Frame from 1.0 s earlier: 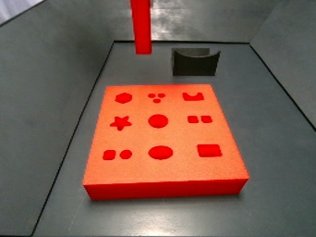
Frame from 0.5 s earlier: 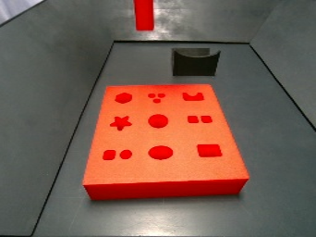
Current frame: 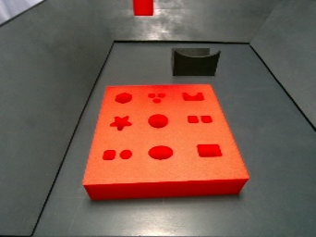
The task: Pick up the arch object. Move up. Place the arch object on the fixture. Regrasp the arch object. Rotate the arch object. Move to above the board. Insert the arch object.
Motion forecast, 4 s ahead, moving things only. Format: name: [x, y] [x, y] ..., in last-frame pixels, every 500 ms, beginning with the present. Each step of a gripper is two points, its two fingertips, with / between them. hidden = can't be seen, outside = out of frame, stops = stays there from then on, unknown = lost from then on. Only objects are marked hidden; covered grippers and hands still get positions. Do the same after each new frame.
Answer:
red arch peg: [143, 6] [145, 8] [152, 12] [178, 24] [196, 31] [206, 45] [203, 56] [200, 67] [198, 74]
gripper: outside outside outside outside outside [221, 35]/[199, 36] [215, 43]/[194, 44] [212, 54]/[191, 55] [209, 71]/[190, 71]

